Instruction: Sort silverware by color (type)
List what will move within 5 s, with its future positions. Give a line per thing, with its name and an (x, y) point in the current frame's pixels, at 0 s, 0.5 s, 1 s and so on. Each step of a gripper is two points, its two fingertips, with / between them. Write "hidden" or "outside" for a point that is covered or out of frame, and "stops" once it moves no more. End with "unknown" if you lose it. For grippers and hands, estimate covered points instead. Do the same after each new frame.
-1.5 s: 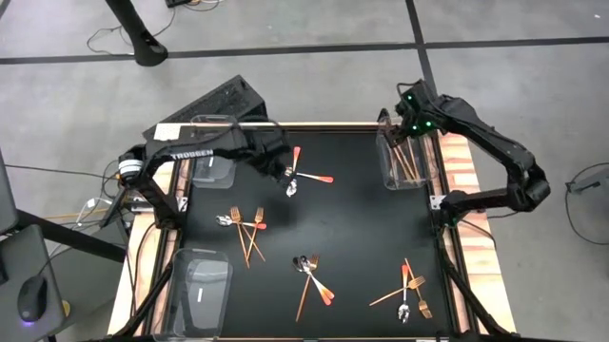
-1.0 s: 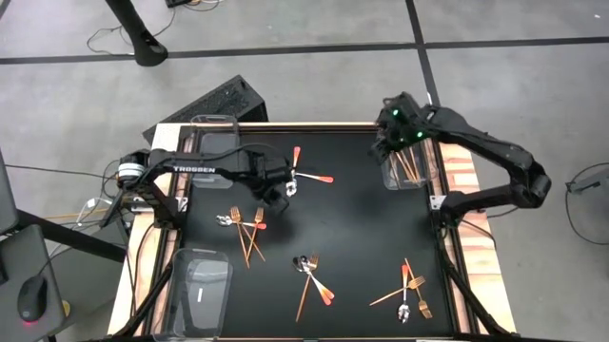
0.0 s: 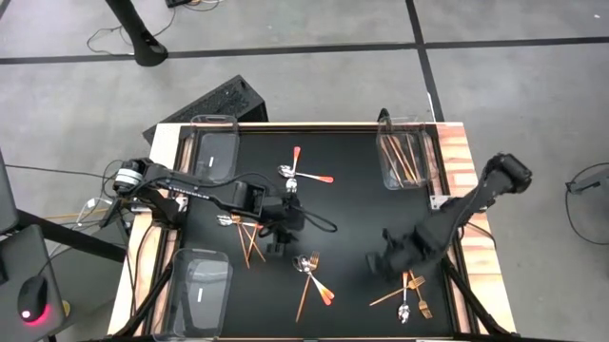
copper fork: (399, 291) (399, 291) (399, 291) (399, 291) (399, 291) (395, 287) (378, 268) (337, 200) (316, 175) (312, 161) (310, 154)
silver spoon with orange handle: (404, 294) (404, 294) (404, 294) (404, 294) (404, 294) (404, 296) (387, 291) (338, 268) stops
robot's left gripper: (298, 232)/(297, 241) (289, 233)/(287, 241) (273, 236)/(273, 244) (268, 236)/(269, 244) (268, 235)/(269, 244) (268, 234)/(269, 242) (274, 222)/(276, 230) (298, 178)/(302, 182) (306, 157)/(310, 161) (312, 147)/(315, 150) (312, 142)/(312, 142)
robot's right gripper: (383, 269)/(398, 266) (382, 295)/(394, 286) (389, 299)/(394, 286) (397, 295)/(400, 282) (399, 297)/(400, 286) (400, 295)/(401, 286) (376, 279)/(376, 278) (329, 191)/(330, 190) (311, 172)/(311, 172) (312, 164)/(312, 163) (312, 159)/(313, 157)

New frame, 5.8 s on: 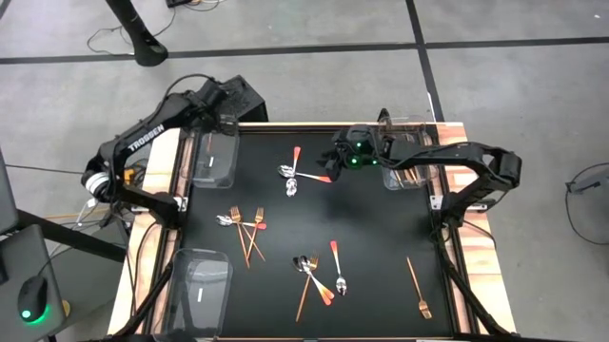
copper fork: (215, 146) (218, 160) stops
copper fork: (419, 290) (419, 290) (419, 290) (419, 290) (419, 290) (419, 290) (419, 290) (418, 289) (418, 287) (416, 284) (392, 267)
robot's left gripper: (213, 126)/(213, 126) (212, 133)/(217, 133) (264, 124)/(268, 127) (273, 177)/(275, 181) (275, 200)/(276, 205) (275, 202)/(276, 207) (274, 195)/(276, 200) (277, 192)/(279, 197) stops
robot's right gripper: (315, 161)/(321, 155) (317, 168)/(323, 161) (338, 190)/(346, 186) (394, 264)/(404, 258) (412, 290)/(422, 284) (415, 293)/(423, 288) (418, 292)/(422, 291) (417, 293)/(418, 293) (417, 292)/(424, 289) (423, 297)/(426, 295) (390, 286)/(390, 286)

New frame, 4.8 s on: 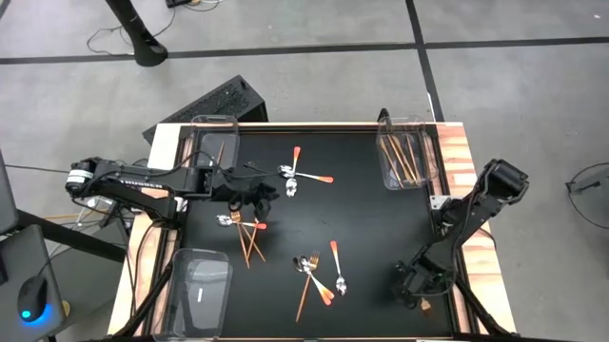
copper fork: (413, 282) (361, 244) (335, 218) (321, 204) (317, 198) (316, 193) (312, 183) (235, 158) (221, 152) stops
robot's left gripper: (276, 191)/(279, 196) (291, 193)/(293, 198) (316, 203)/(316, 213) (318, 186)/(319, 196) (319, 184)/(319, 193) (318, 187)/(318, 189) (314, 178)/(314, 178) (251, 138)/(251, 138) (215, 137)/(216, 137) (218, 142)/(225, 143) (252, 168)/(256, 172)
robot's right gripper: (418, 297)/(418, 297) (358, 254)/(359, 254) (324, 212)/(324, 212) (317, 208)/(317, 208) (315, 203)/(316, 203) (313, 199)/(313, 198) (314, 190)/(317, 187) (316, 181)/(321, 176) (321, 164)/(326, 160) (322, 163)/(328, 160) (321, 200)/(327, 197)

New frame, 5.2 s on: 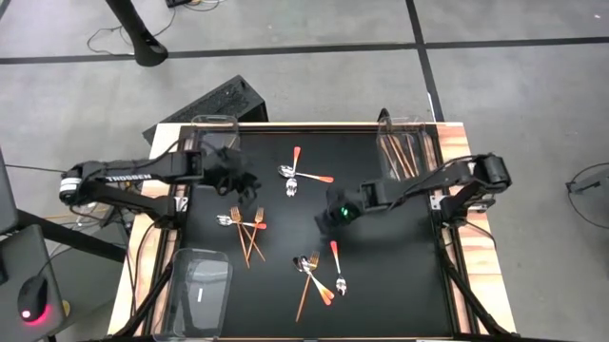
copper fork: (306, 286) (306, 287) (306, 289) (307, 286) (311, 278) (315, 269) (318, 264) (322, 265) (326, 266) stops
silver spoon with orange handle: (315, 280) (316, 281) (316, 281) (317, 277) (316, 265) (315, 254) (315, 247) stops
robot's left gripper: (258, 180)/(261, 186) (256, 199)/(259, 206) (256, 198)/(259, 204) (256, 196)/(259, 203) (257, 193)/(260, 199) (262, 188)/(265, 194) (262, 188)/(266, 194) (262, 188)/(266, 194) (262, 188)/(266, 194) (256, 193)/(259, 199) (253, 196)/(256, 203)
robot's right gripper: (318, 223)/(324, 220) (309, 255)/(313, 250) (313, 260)/(317, 256) (314, 257)/(314, 257) (330, 245)/(330, 244) (332, 230)/(339, 227) (322, 245)/(333, 240) (322, 244)/(330, 241) (318, 246)/(323, 244) (302, 250)/(309, 243) (310, 244)/(312, 239)

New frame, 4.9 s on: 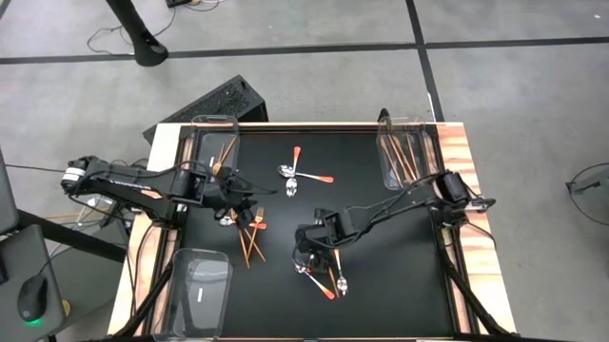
silver spoon with orange handle: (338, 268) (338, 268) (338, 268) (338, 268) (338, 268) (338, 268) (339, 267) (351, 258) stops
copper fork: (329, 266) (327, 268) (324, 271) (322, 273) (322, 274) (322, 276) (322, 275) (334, 260) (314, 224) (294, 188) (277, 158)
silver spoon with orange handle: (311, 247) (309, 247) (307, 247) (304, 247) (302, 247) stops
robot's left gripper: (253, 196)/(257, 202) (245, 210)/(249, 216) (248, 213)/(252, 219) (250, 216)/(253, 222) (249, 221)/(252, 226) (251, 217)/(254, 223) (251, 215)/(255, 220) (251, 214)/(255, 220) (259, 216)/(262, 222) (276, 195)/(280, 205) (282, 165)/(287, 173)
robot's right gripper: (309, 247)/(310, 240) (319, 237)/(323, 231) (324, 256)/(330, 250) (324, 259)/(330, 254) (320, 266)/(326, 262) (312, 272)/(319, 267) (318, 266)/(326, 262) (328, 250)/(329, 249) (310, 236)/(310, 236) (286, 184)/(286, 183) (275, 165)/(275, 164)

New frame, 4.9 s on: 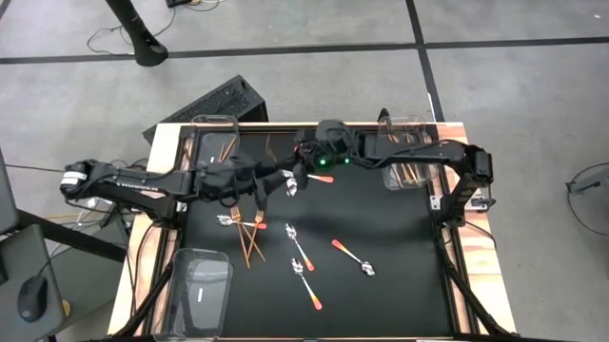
copper fork: (278, 160) (275, 149) (258, 148) (232, 151) (224, 162) stops
copper fork: (254, 234) (254, 234) (254, 234) (254, 234) (254, 234) (254, 234) (254, 234) (256, 236) (255, 218) (267, 224) (267, 224)
robot's left gripper: (281, 169)/(286, 178) (285, 162)/(285, 163) (240, 144)/(240, 145) (215, 149)/(218, 149) (221, 144)/(230, 145) (228, 162)/(236, 165) (227, 172)/(235, 176) (227, 172)/(235, 176) (228, 176)/(236, 180) stops
robot's right gripper: (275, 166)/(276, 166) (273, 155)/(273, 155) (284, 140)/(289, 135) (289, 147)/(293, 140) (282, 173)/(287, 167) (258, 204)/(263, 198) (257, 212)/(263, 206) (256, 220)/(258, 217) (260, 208)/(263, 205) (255, 207)/(261, 200) (254, 210)/(258, 202)

